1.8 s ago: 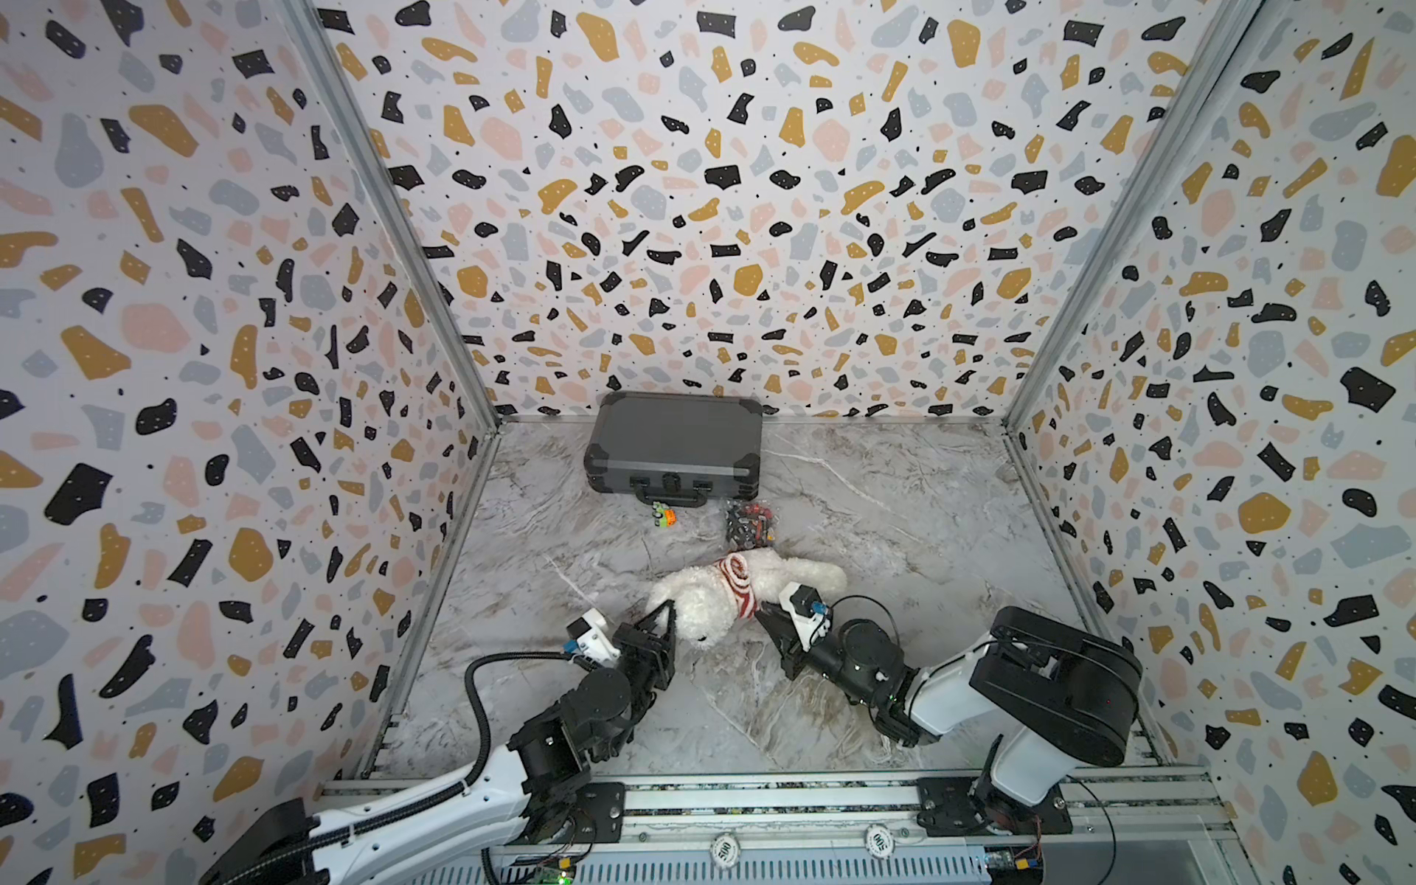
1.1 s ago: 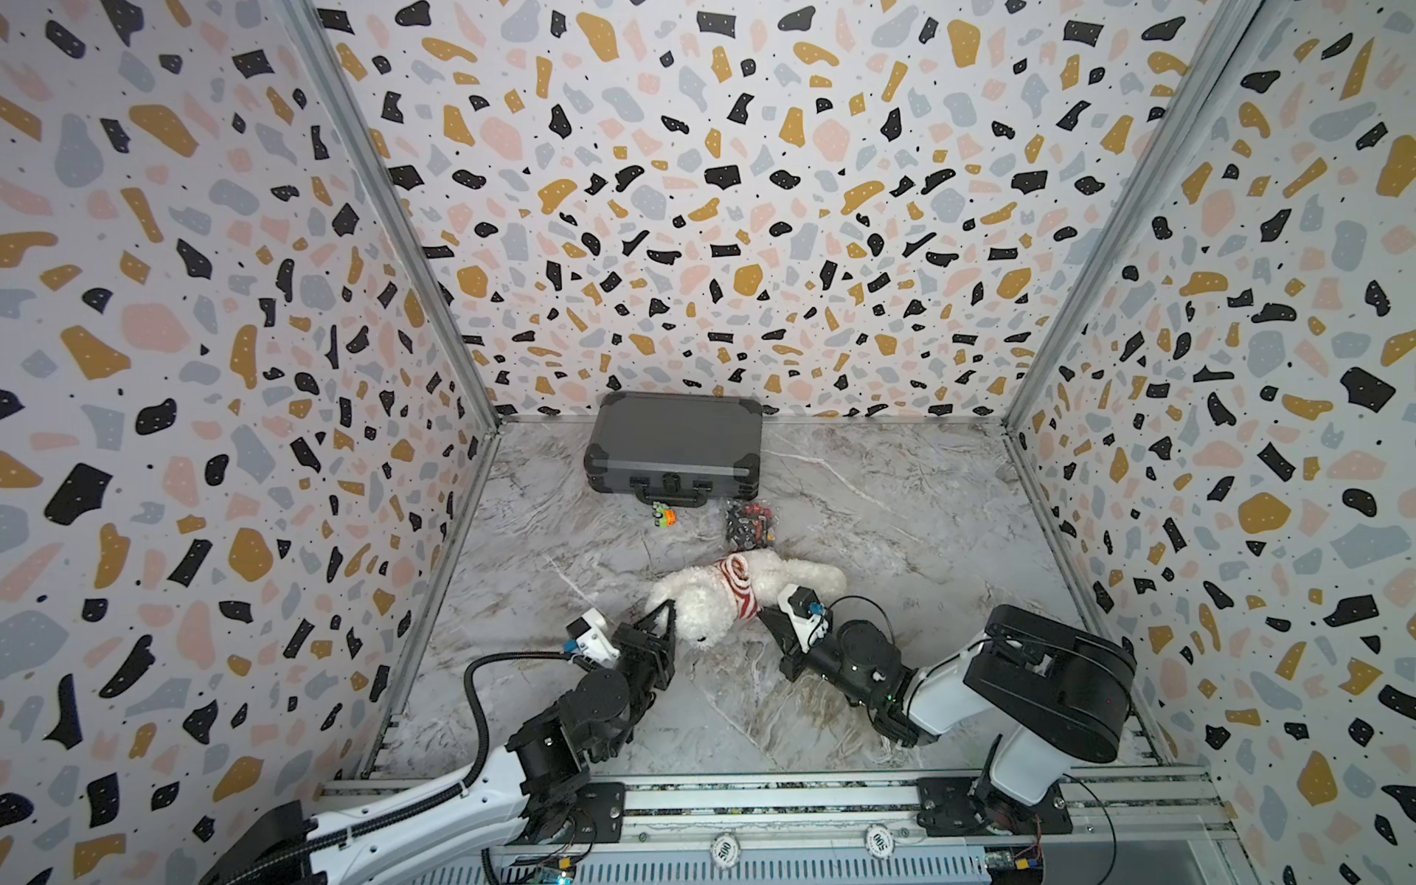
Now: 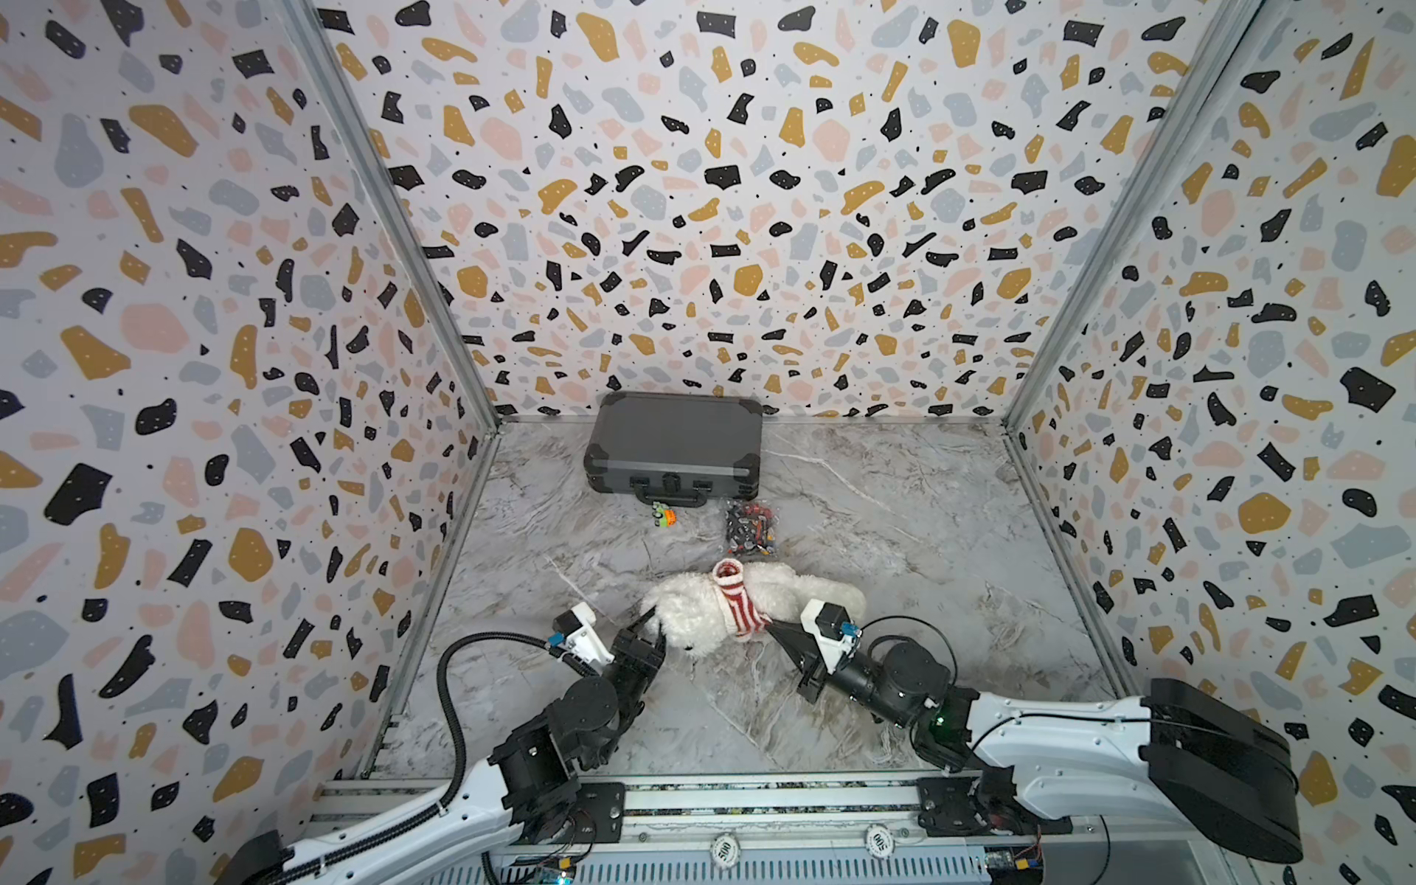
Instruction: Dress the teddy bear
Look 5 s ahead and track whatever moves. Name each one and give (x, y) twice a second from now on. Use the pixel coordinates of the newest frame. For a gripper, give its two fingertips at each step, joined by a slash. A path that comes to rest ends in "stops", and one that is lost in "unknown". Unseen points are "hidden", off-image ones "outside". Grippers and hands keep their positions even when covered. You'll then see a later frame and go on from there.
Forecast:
robot's right gripper: (767, 625)/(767, 625) (767, 620)/(767, 620) (760, 643)/(761, 641) (764, 635)/(767, 630) (768, 630)/(771, 627) (765, 623)/(765, 623) (783, 621)/(783, 621) (832, 602)/(832, 602) (793, 631)/(799, 626) (773, 640)/(775, 637) (766, 638)/(770, 634)

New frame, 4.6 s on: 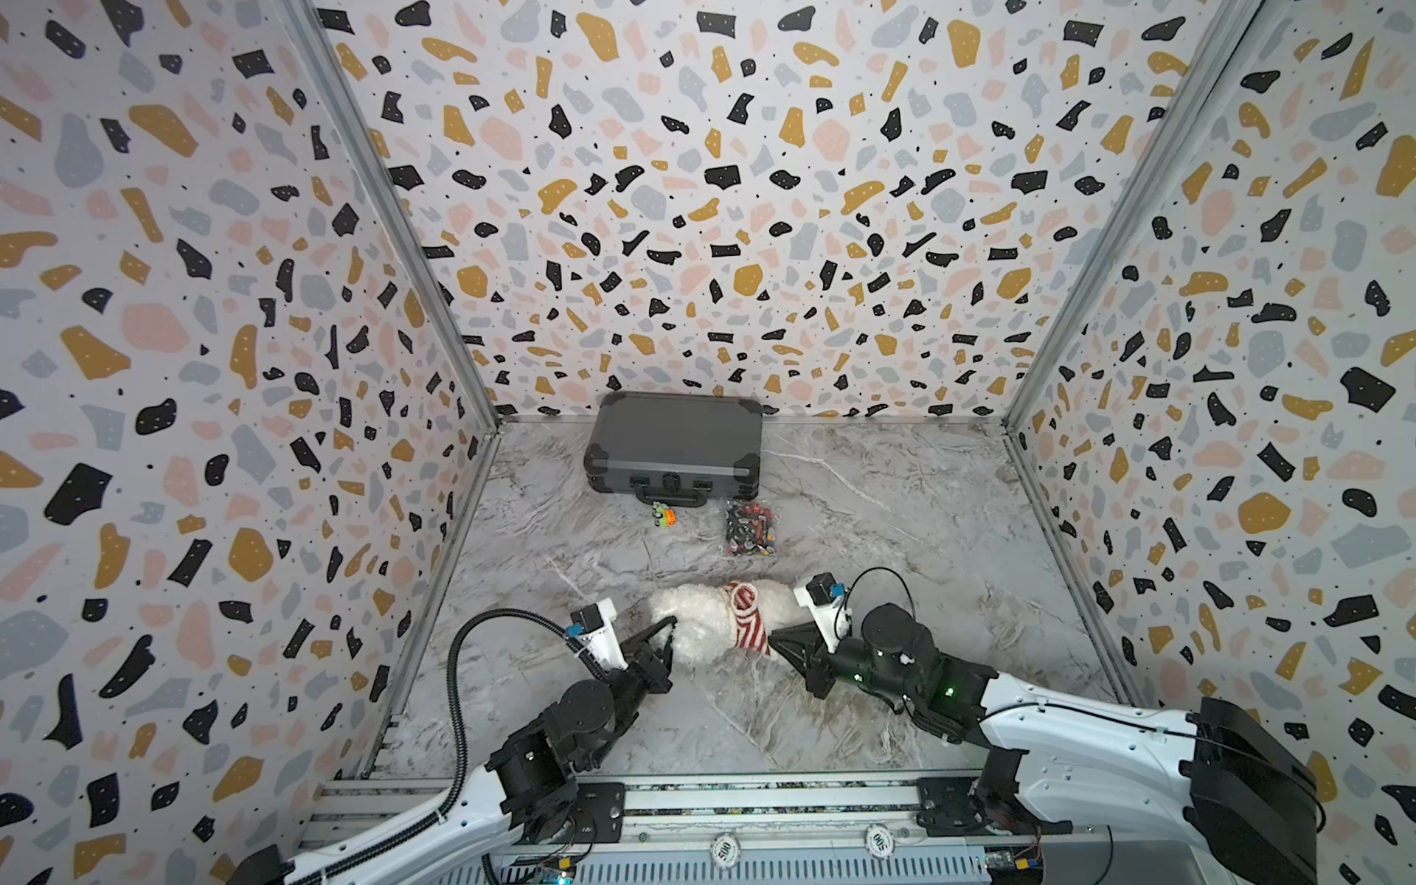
red and white striped sweater: (748, 619) (749, 619) (750, 619) (749, 619) (750, 617) (754, 615) (766, 615) (774, 616) (775, 618) (765, 622) (782, 636)
robot's left gripper: (674, 619)/(675, 619) (674, 618)/(675, 618) (676, 618)/(676, 618) (677, 618)/(678, 618) (678, 616)/(678, 616) (674, 616)/(675, 616) (676, 620)/(677, 620) (676, 620)/(677, 620) (678, 623)/(679, 623) (676, 620)/(677, 620) (696, 637)/(697, 637)
robot's right gripper: (769, 639)/(772, 636) (767, 638)/(772, 634) (772, 637)/(777, 632) (770, 644)/(775, 639) (765, 640)/(767, 638) (781, 626)/(781, 626) (801, 621)/(801, 621) (824, 627)/(824, 627) (827, 628)/(827, 628) (820, 623)/(829, 618) (802, 595)/(813, 587)

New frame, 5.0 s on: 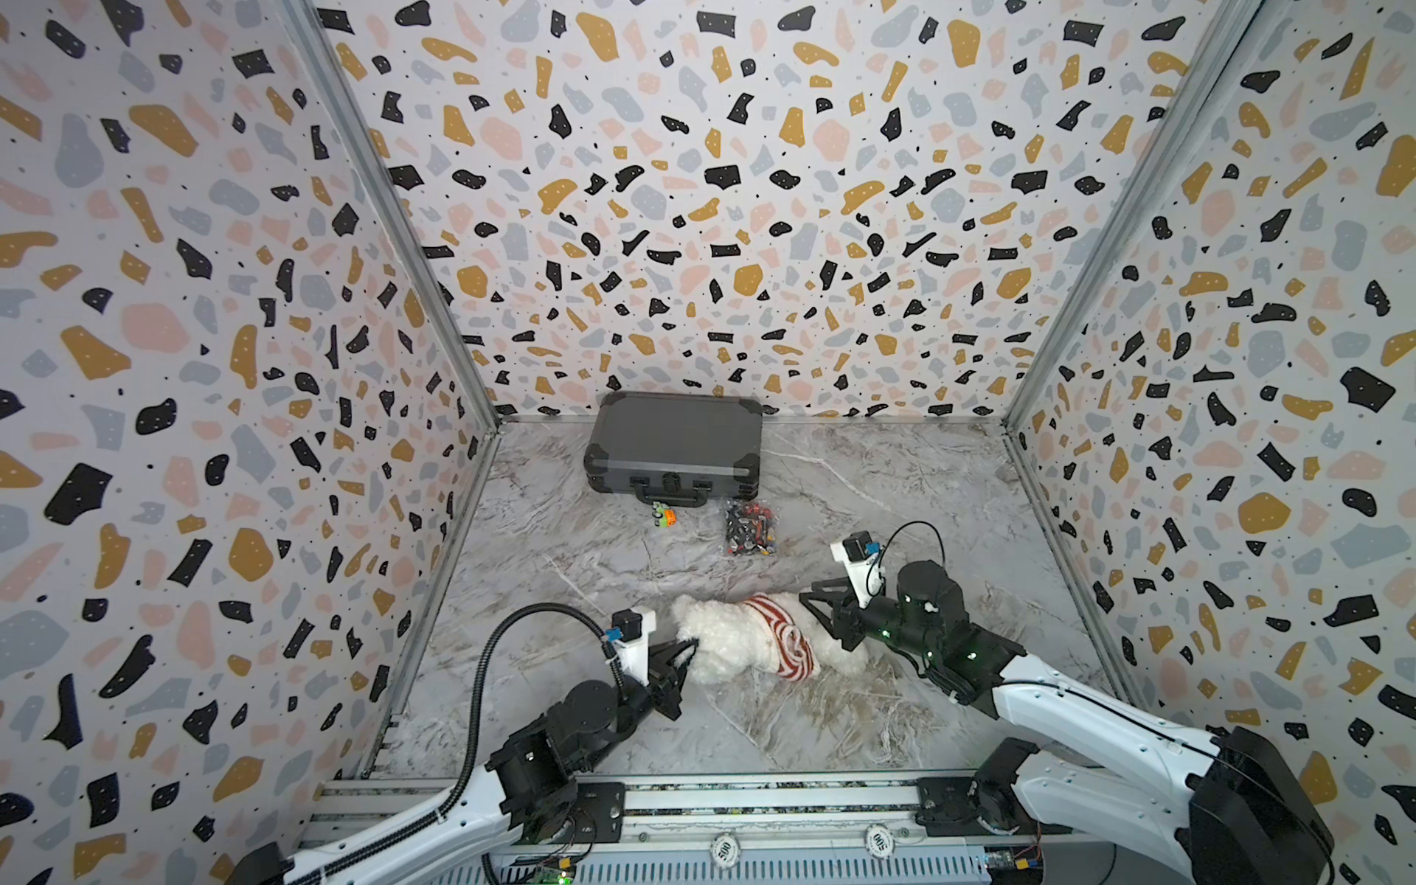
white teddy bear: (763, 637) (783, 650) (787, 629) (784, 605) (780, 604) (783, 604) (797, 602) (799, 620) (793, 626) (776, 630) (756, 637)
red and white striped sweater: (783, 637) (801, 650) (806, 630) (807, 609) (803, 611) (802, 615) (813, 625) (812, 636) (803, 641) (780, 645) (753, 651)
robot's left gripper: (698, 641)/(699, 642) (722, 650)/(723, 651) (732, 632)/(733, 632) (746, 588)/(747, 588) (749, 590)/(750, 590) (724, 579)/(754, 584) (713, 566)/(745, 586) (729, 569)/(760, 610) (766, 585)/(784, 614) (757, 581)/(758, 582) (746, 582)/(748, 583)
robot's right gripper: (799, 598)/(810, 589) (791, 627)/(798, 620) (811, 628)/(825, 611) (778, 655)/(800, 608) (764, 620)/(781, 590) (787, 591)/(788, 589) (812, 581)/(812, 579) (824, 607)/(824, 604) (821, 606)/(820, 604) (813, 584)/(809, 548) (795, 597)/(803, 533)

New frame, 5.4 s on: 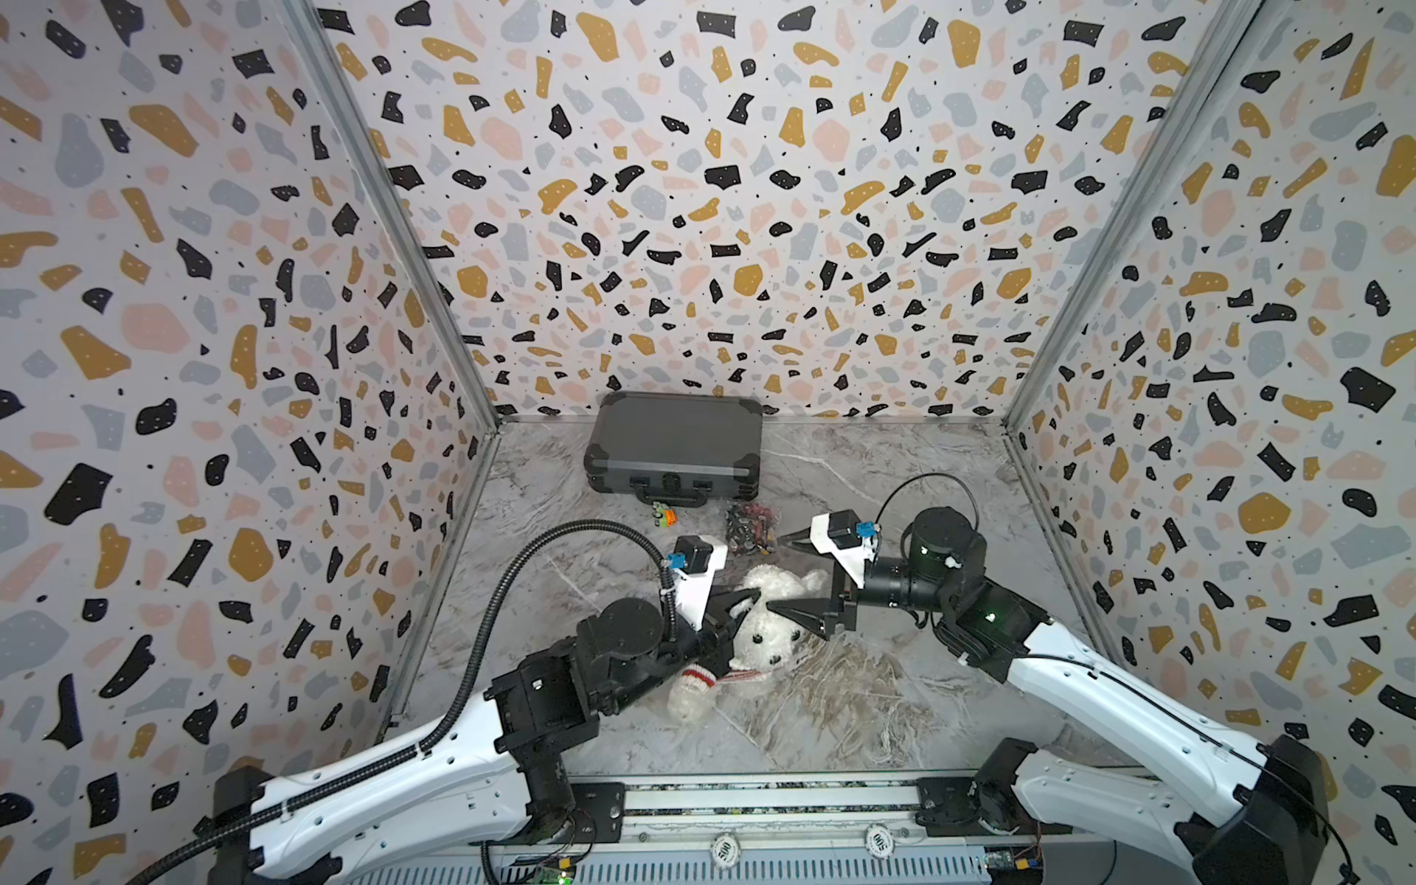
white teddy bear: (741, 642) (735, 639) (732, 631) (751, 622) (769, 610) stops
red and white striped sweater: (732, 655) (726, 648) (721, 642) (739, 631) (761, 621) (765, 619) stops
robot's left gripper: (755, 590)/(757, 591) (755, 591)/(756, 593) (744, 586)/(746, 587) (721, 576)/(757, 595) (697, 589)/(736, 602) (704, 613)/(719, 616) (719, 625)/(725, 627) (720, 614)/(727, 615) (724, 607)/(739, 611) (731, 603)/(743, 606) (739, 603)/(747, 605)
robot's right gripper: (767, 605)/(776, 548) (757, 603)/(759, 577) (751, 590)/(752, 587) (765, 585)/(766, 582) (797, 568)/(798, 566) (816, 560)/(817, 559) stops

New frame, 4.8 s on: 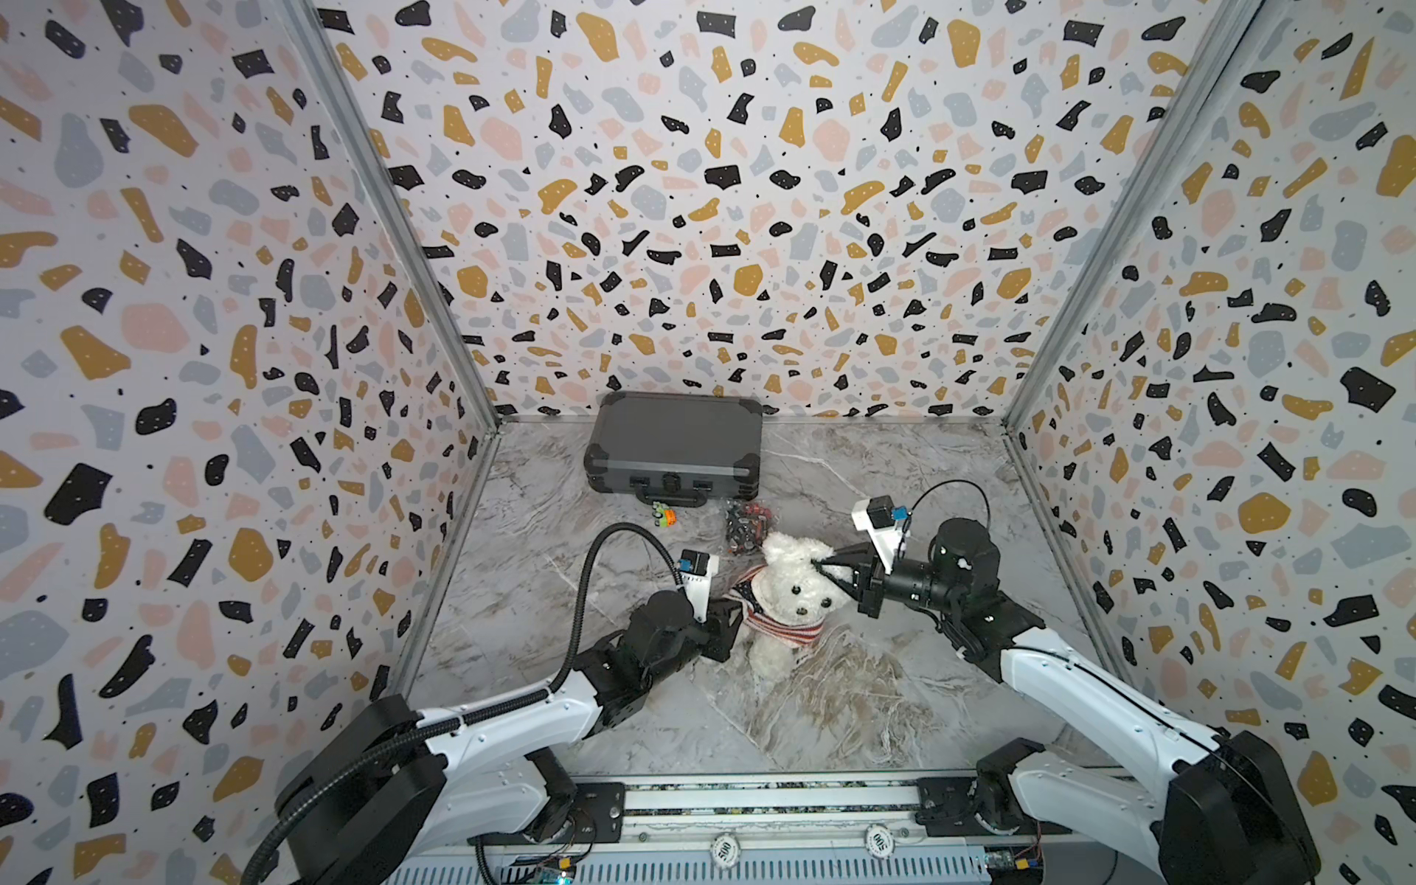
white teddy bear: (779, 606) (779, 604) (783, 613) (770, 617) (774, 619) (771, 614) (766, 611) (767, 621) (763, 633) (756, 637) (753, 641)
red and white striped sweater: (774, 617) (777, 617) (788, 622) (770, 617) (775, 621) (770, 615) (766, 615) (767, 622) (763, 634) (754, 641) (750, 643)
robot's left gripper: (734, 601)/(748, 606) (745, 604)/(745, 604) (760, 605)/(760, 605) (762, 597)/(762, 597) (772, 600)/(772, 600) (766, 606)/(766, 606) (758, 619)/(758, 619) (750, 636)/(750, 636) (742, 658)/(742, 658) (733, 670)/(733, 670) (724, 667)/(724, 667)
robot's right gripper: (811, 563)/(812, 561) (811, 561)/(812, 559) (814, 530)/(831, 518) (802, 571)/(831, 543) (764, 639)/(788, 612) (778, 611)/(778, 611) (782, 607)/(782, 607) (770, 628)/(787, 607) (741, 607)/(761, 587) (727, 609)/(750, 590) (733, 600)/(738, 597)

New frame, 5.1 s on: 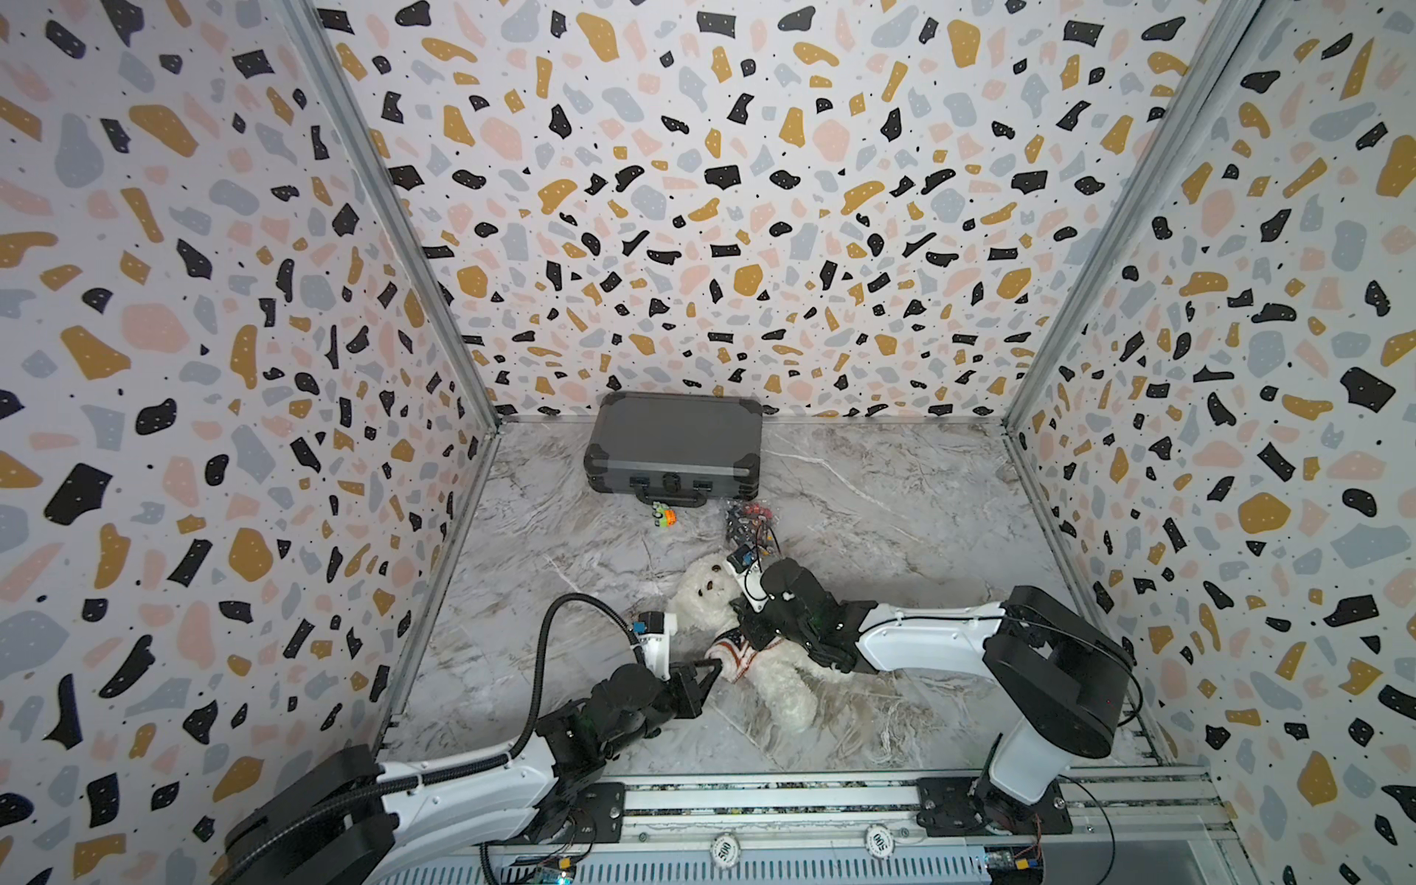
robot's right gripper: (734, 600)/(738, 597) (752, 611)/(772, 592) (752, 654)/(773, 622) (753, 655)/(762, 641) (757, 629)/(757, 628) (757, 641)/(758, 641) (747, 652)/(747, 651) (745, 655)/(745, 654) (764, 634)/(764, 634) (774, 654)/(789, 636) (765, 678)/(779, 652)

